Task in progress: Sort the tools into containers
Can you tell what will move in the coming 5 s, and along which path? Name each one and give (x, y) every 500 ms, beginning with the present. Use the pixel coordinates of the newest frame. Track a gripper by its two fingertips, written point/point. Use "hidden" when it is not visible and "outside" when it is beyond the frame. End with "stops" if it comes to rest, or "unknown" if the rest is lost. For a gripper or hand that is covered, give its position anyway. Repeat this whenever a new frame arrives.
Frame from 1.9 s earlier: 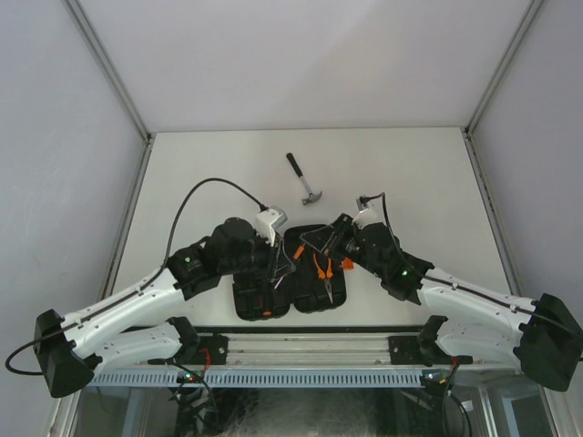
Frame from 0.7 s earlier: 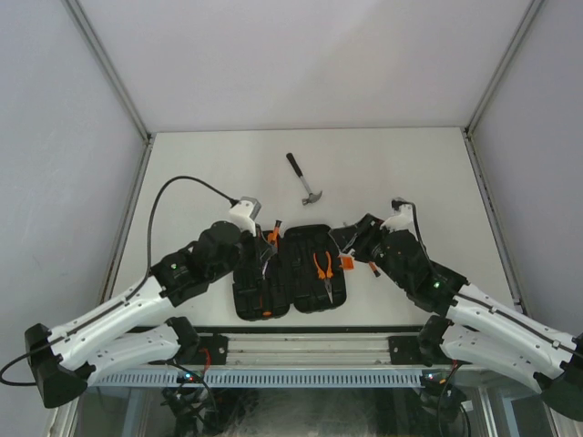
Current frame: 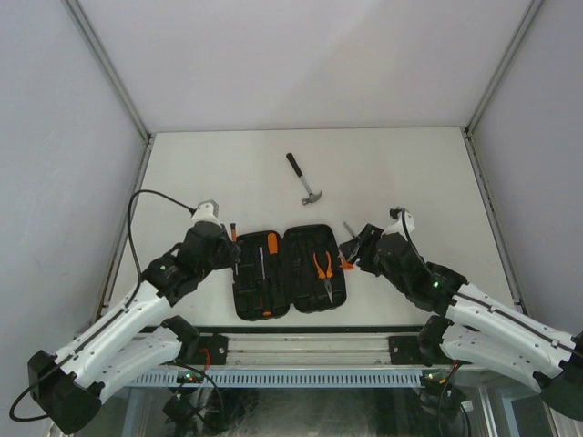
small orange and black screwdriver: (235, 249) (237, 257) (239, 259) stops
robot's left gripper: (237, 249)/(237, 249) (238, 257)/(238, 257) (242, 259)/(242, 259) (243, 262)/(243, 262) (240, 262)/(245, 261) (239, 260)/(242, 259) stops
robot's right gripper: (343, 245)/(357, 250) (343, 248)/(357, 252) (342, 252)/(356, 257) (341, 253)/(355, 258) (340, 254)/(354, 258) (340, 254)/(354, 259) (339, 255)/(353, 259) (337, 257)/(351, 261) (292, 261)/(307, 261) (283, 273)/(298, 273) (283, 274)/(292, 273)

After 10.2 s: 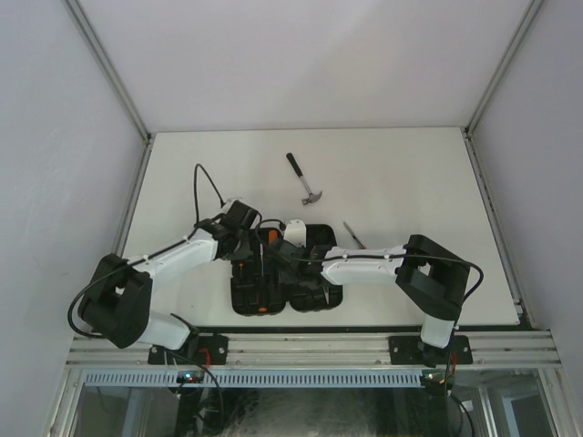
robot's left gripper: (239, 253)/(240, 253) (240, 253)/(240, 253) (241, 254)/(241, 254) (241, 256)/(241, 256) (241, 254)/(241, 254) (236, 231)/(240, 230) (222, 231)/(230, 230) (216, 229)/(226, 228) (217, 235)/(227, 234) stops
robot's right gripper: (285, 274)/(291, 273) (285, 274)/(291, 273) (285, 274)/(291, 273) (285, 274)/(291, 273) (285, 274)/(291, 273) (286, 274)/(292, 273) (290, 281)/(301, 277) (302, 265)/(313, 262) (294, 282)/(303, 280) (290, 279)/(295, 278) (286, 269)/(295, 267)

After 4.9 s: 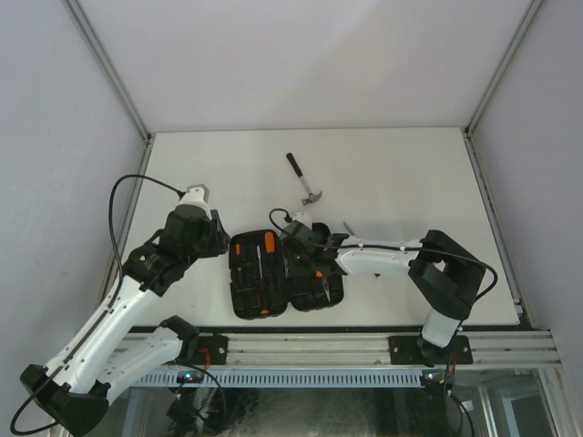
small orange and black screwdriver: (368, 259) (368, 259) (368, 259) (368, 259) (368, 259) (368, 258) (364, 258) (359, 250) (344, 248) (324, 248) (303, 272)
robot's left gripper: (218, 238)/(228, 237) (215, 241)/(226, 240) (213, 246)/(223, 245) (213, 246)/(223, 245) (213, 246)/(223, 245) (213, 245)/(223, 244) (214, 245)/(224, 244) (214, 245)/(224, 244) (211, 244)/(222, 243) (218, 241)/(230, 240) (232, 240)/(243, 240)
robot's right gripper: (286, 269)/(294, 267) (293, 245)/(304, 241) (351, 233)/(363, 231) (369, 258)/(378, 257) (370, 265)/(378, 265) (371, 269)/(376, 268) (367, 270)/(369, 270) (362, 265)/(365, 265) (355, 246)/(357, 246) (327, 256)/(328, 254) (308, 276)/(308, 273)

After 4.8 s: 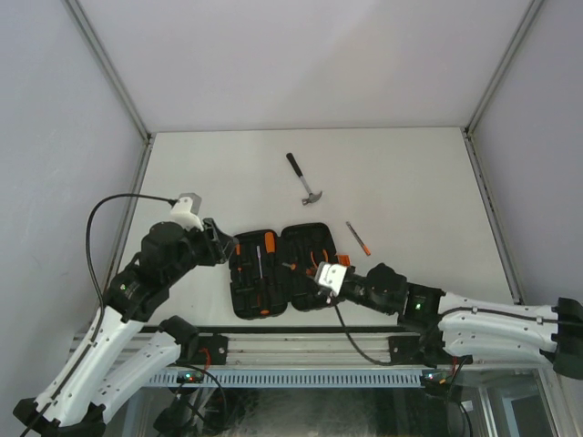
small orange and black screwdriver: (305, 272) (300, 273) (299, 267) (298, 267) (296, 266) (286, 253) (280, 250) (281, 250) (283, 253) (285, 257) (288, 261)
robot's left gripper: (226, 239)/(237, 239) (253, 249)/(263, 252) (276, 260)/(285, 264) (289, 274)/(294, 277) (293, 276)/(293, 276) (283, 265)/(283, 265) (278, 261)/(278, 261) (279, 261)/(279, 261) (283, 263)/(283, 263) (281, 262)/(289, 266) (276, 258)/(285, 262)
robot's right gripper: (309, 272)/(310, 270) (312, 270)/(312, 267) (313, 258)/(312, 256) (312, 258)/(311, 257) (314, 264)/(312, 257) (318, 268)/(324, 243) (314, 250)/(332, 240) (303, 231)/(316, 236) (298, 228)/(302, 232) (299, 230)/(300, 231) (297, 238)/(298, 239)

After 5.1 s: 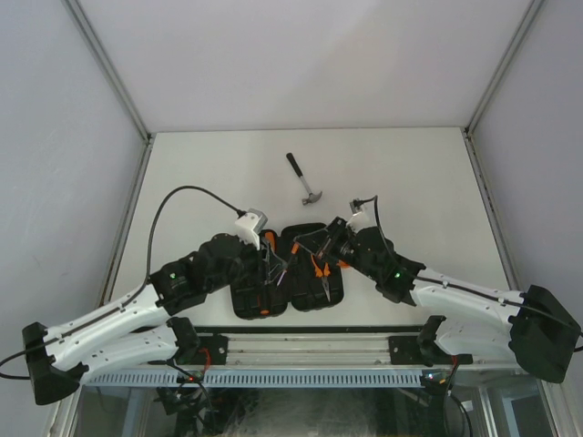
small orange and black screwdriver: (289, 261) (290, 264) (288, 265) (285, 264) (281, 261) (258, 254) (249, 258) stops
robot's left gripper: (277, 258)/(286, 262) (282, 262)/(289, 265) (281, 261)/(291, 265) (287, 262)/(289, 263) (283, 260)/(284, 261) (259, 254)/(260, 254) (248, 257)/(248, 256) (245, 264)/(246, 264) (249, 263)/(250, 263) (247, 262)/(252, 261) (244, 260)/(253, 257)
robot's right gripper: (297, 239)/(297, 240) (295, 242)/(296, 243) (293, 243)/(293, 243) (292, 243)/(293, 243) (299, 235)/(308, 239) (319, 242)/(331, 245) (322, 246)/(335, 250) stops

